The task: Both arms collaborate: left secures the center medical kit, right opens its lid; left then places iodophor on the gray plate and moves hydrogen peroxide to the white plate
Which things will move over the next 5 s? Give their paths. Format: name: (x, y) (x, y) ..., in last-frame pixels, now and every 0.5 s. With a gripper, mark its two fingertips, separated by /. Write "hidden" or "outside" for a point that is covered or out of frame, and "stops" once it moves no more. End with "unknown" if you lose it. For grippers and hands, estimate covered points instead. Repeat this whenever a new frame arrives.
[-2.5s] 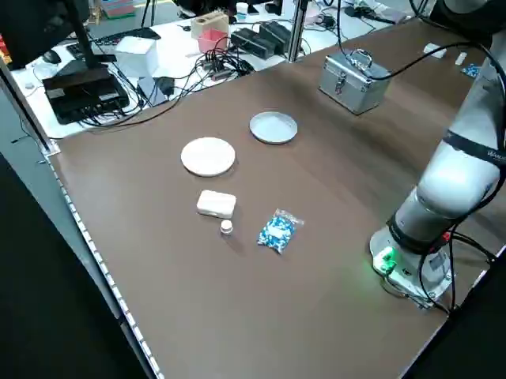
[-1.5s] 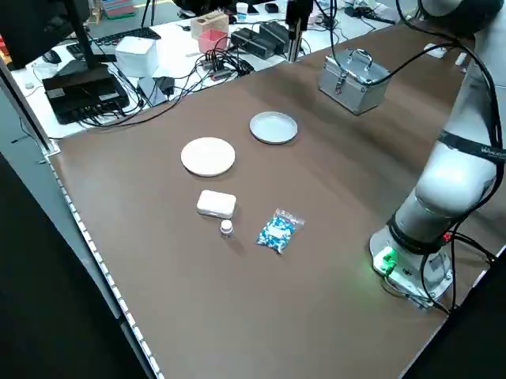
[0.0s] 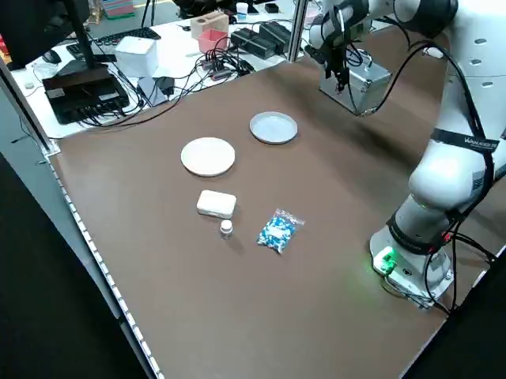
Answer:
black robot gripper: (327, 77)/(340, 92) (331, 80)/(346, 92) (334, 83)/(351, 92) (336, 84)/(352, 92) (336, 84)/(348, 90) (337, 84)/(344, 88) stops

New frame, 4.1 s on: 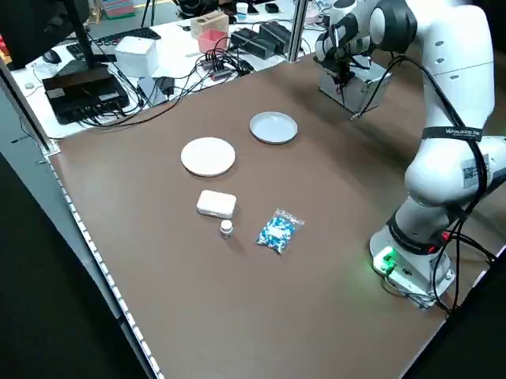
silver medical kit lid: (358, 66) (358, 66) (358, 66) (358, 66) (360, 63) (365, 58) (372, 53) (379, 48) stops

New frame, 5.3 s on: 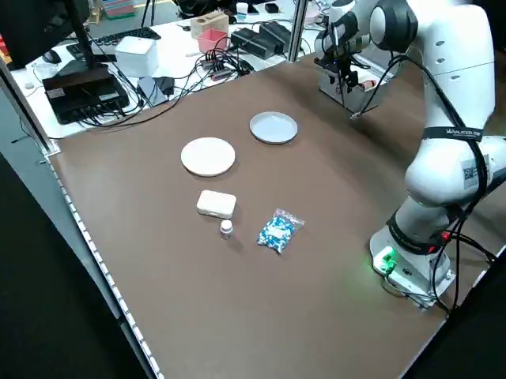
black robot gripper: (332, 83)/(349, 92) (342, 76)/(361, 83) (353, 68)/(372, 74) (362, 62)/(383, 67) (364, 65)/(381, 70) (365, 69)/(379, 74) (366, 74)/(377, 78) (365, 81)/(376, 84) stops

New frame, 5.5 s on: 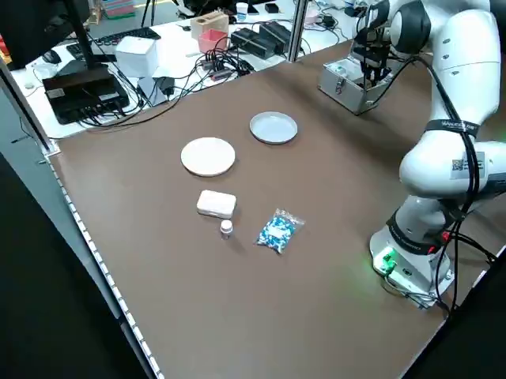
brown iodophor bottle with orange cap: (367, 85) (356, 70) (345, 55) (333, 41) (306, 36) (298, 41) (290, 47) (282, 55) (278, 66) (275, 79) (274, 86)
black robot gripper: (367, 84)/(374, 87) (356, 67)/(364, 71) (345, 51)/(353, 55) (333, 35)/(342, 40) (306, 30)/(315, 34) (298, 36)/(307, 40) (290, 43)/(299, 47) (280, 50)/(290, 54) (275, 61)/(285, 65) (271, 74)/(282, 77) (269, 88)/(281, 92)

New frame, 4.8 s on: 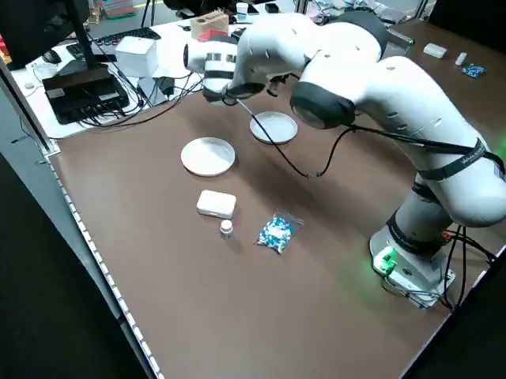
brown iodophor bottle with orange cap: (274, 86) hidden hidden hidden hidden hidden (280, 123) stops
black robot gripper: (269, 81)/(280, 84) (270, 99)/(281, 102) (272, 117)/(283, 120) (271, 118)/(286, 122) (271, 120)/(288, 125) (272, 114)/(290, 119) (274, 103)/(291, 108) (296, 85)/(311, 91) (326, 64)/(337, 71) (344, 62)/(356, 63) (361, 64)/(374, 57)

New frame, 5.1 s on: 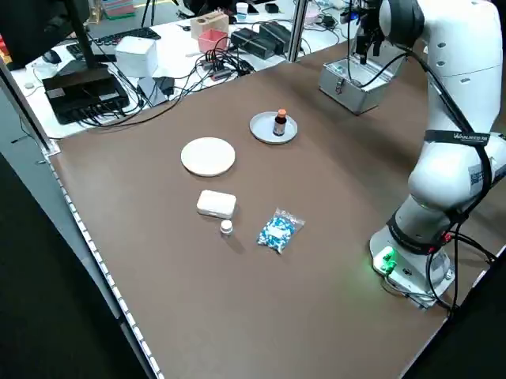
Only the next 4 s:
black robot gripper: (363, 64)/(376, 56) (357, 68)/(370, 61) (350, 72)/(364, 66) (345, 75)/(359, 71) (345, 76)/(358, 73) (345, 77)/(356, 75) stops

